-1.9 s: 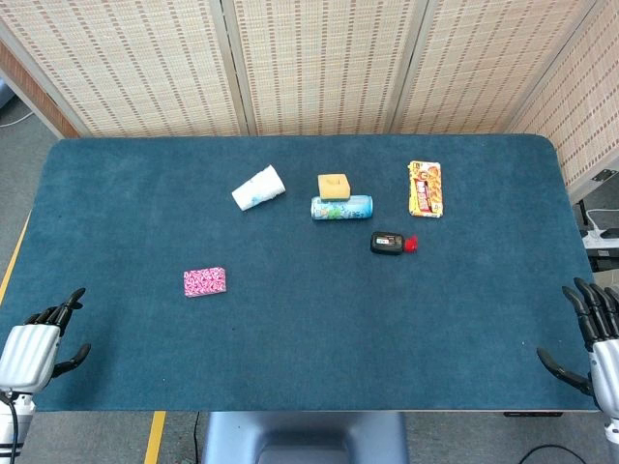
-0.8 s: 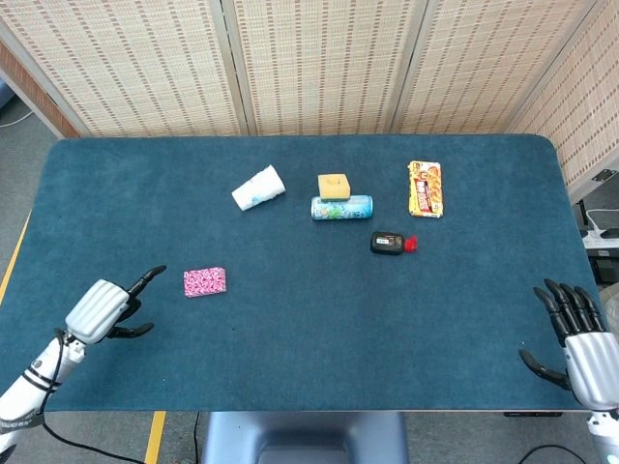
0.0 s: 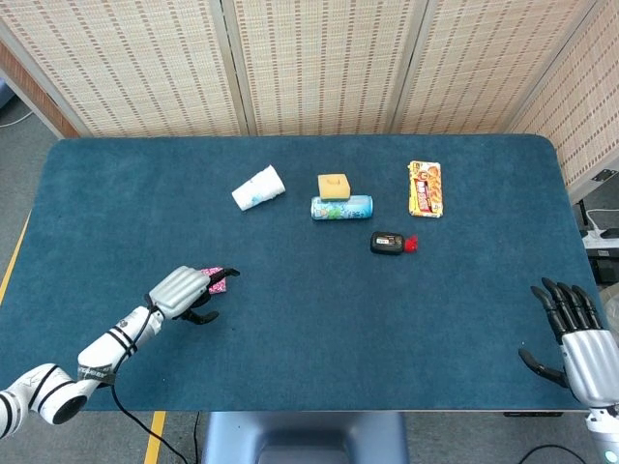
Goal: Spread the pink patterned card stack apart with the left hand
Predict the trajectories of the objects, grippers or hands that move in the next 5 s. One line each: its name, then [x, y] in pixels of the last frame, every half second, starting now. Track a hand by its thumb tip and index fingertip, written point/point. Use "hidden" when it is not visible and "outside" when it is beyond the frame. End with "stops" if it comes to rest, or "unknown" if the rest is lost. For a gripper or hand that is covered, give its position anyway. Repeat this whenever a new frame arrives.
pink patterned card: [205, 281] [205, 281] [205, 281] [205, 281] [205, 281] [205, 281] [205, 281] [205, 281] [205, 281] [184, 282] [150, 287]
left robot hand: [218, 313]/[239, 274] [245, 316]/[265, 277] [241, 305]/[256, 270] [223, 299]/[235, 266] [213, 300]/[222, 267] [207, 298]/[215, 266] [202, 296]/[209, 263] [201, 295]/[207, 266] [200, 296]/[206, 267] [178, 297]/[184, 268] [145, 302]/[151, 273]
right robot hand: [519, 349]/[531, 286] [530, 346]/[550, 286] [527, 349]/[545, 288] [525, 351]/[542, 290] [523, 352]/[539, 291] [522, 353]/[536, 293] [521, 354]/[534, 294] stops

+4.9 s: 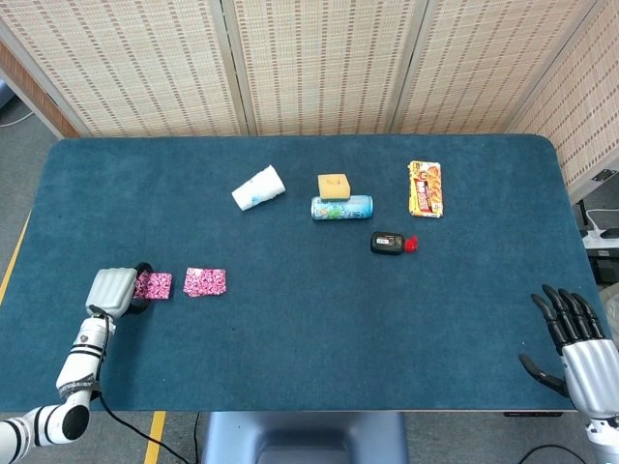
pink patterned card: [205, 282] [205, 282] [205, 282] [205, 282] [205, 282] [205, 282] [205, 282] [205, 282] [206, 283] [209, 283] [192, 285]
left robot hand: [146, 301]/[152, 272] [141, 305]/[147, 278] [147, 308]/[154, 262] [179, 303]/[188, 259] [196, 299]/[206, 259] [199, 298]/[207, 264] [199, 298]/[206, 267] [201, 298]/[207, 268] [204, 298]/[209, 270] [209, 299]/[214, 271] [192, 300]/[197, 271]

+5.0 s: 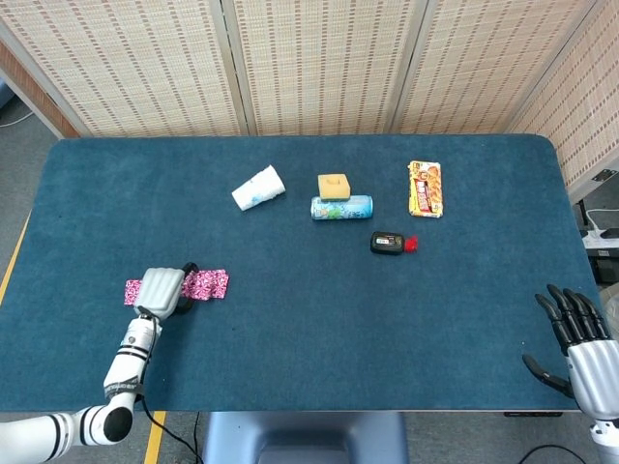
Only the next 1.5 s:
pink patterned card: [192, 285] [158, 310] [145, 322] [146, 323]
left robot hand: [192, 300]/[197, 271] [158, 326]/[161, 296] [144, 339]/[148, 305] [144, 330]/[146, 289]

